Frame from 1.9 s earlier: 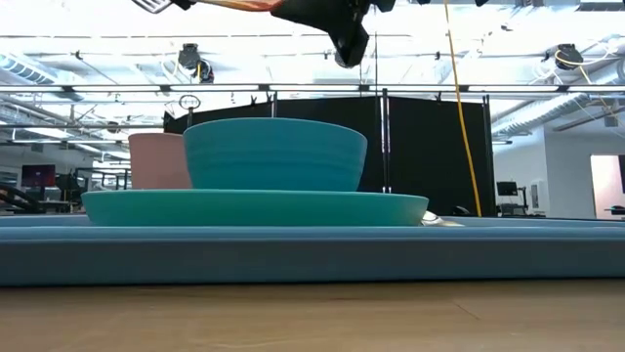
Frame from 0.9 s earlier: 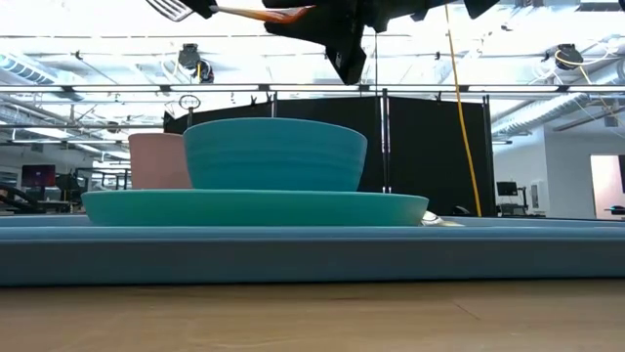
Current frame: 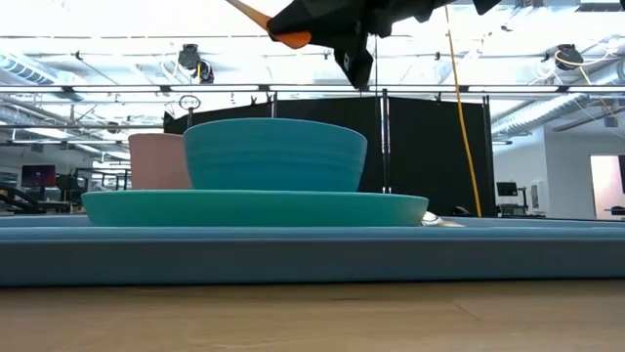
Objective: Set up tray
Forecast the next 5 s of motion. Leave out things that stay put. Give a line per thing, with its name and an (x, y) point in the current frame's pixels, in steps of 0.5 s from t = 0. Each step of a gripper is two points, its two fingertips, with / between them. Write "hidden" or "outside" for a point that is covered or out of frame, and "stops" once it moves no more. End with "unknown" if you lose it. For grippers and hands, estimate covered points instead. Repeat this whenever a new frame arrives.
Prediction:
fork with orange handle: (242, 8) (244, 32) (277, 45) (323, 50) (346, 79) (373, 108) (416, 136) (453, 149) (479, 162) (493, 176) (493, 180)
robot's left gripper: outside outside outside outside outside outside outside outside (107, 16)/(105, 12) (111, 19)/(110, 15) (111, 19)/(110, 15)
robot's right gripper: (268, 38)/(268, 38) (270, 45)/(270, 45) (306, 62)/(306, 62) (350, 70)/(350, 70) (376, 92)/(376, 92) (399, 132)/(399, 132) (452, 168)/(452, 168) (475, 173)/(475, 173) (515, 174)/(515, 174) (523, 179)/(523, 179) (525, 188)/(525, 188)

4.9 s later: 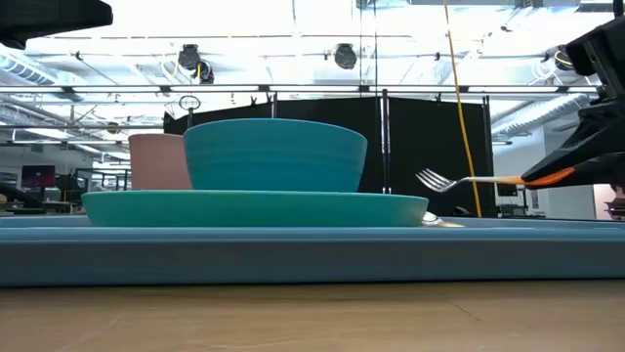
fork with orange handle: (493, 179) (491, 182) (493, 183) (495, 184) (501, 193) (507, 203) (509, 210) (512, 216) (517, 221) (522, 226) (520, 230)
robot's right gripper: (525, 183)/(525, 183) (526, 191)/(526, 191) (522, 189)/(522, 189) (522, 185)/(522, 185) (545, 198)/(545, 198) (534, 194)/(534, 194) (536, 197)/(538, 199) (543, 205)/(568, 228) (531, 176)/(573, 221) (525, 171)/(572, 216) (542, 179)/(593, 226)

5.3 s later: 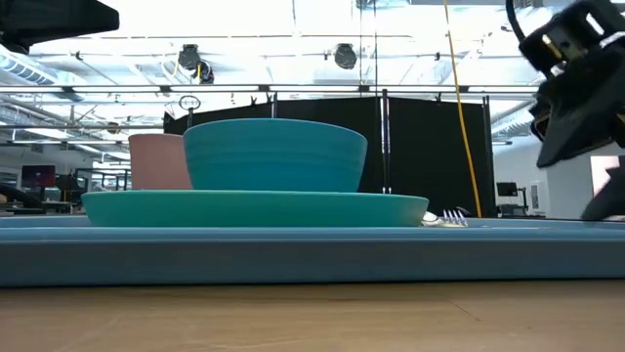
robot's left gripper: (117, 24)/(117, 20) (129, 32)/(130, 28) (144, 40)/(146, 39) (144, 6)/(144, 5) outside outside outside outside (139, 15)/(139, 14) (136, 43)/(135, 40) (135, 67)/(135, 67)
robot's right gripper: (541, 172)/(586, 219) (480, 107)/(495, 150) (443, 88)/(443, 93) (390, 64)/(390, 64) (377, 37)/(377, 37) (374, 18)/(374, 18) outside outside (496, 6)/(496, 6) (492, 71)/(492, 71) (474, 105)/(474, 105)

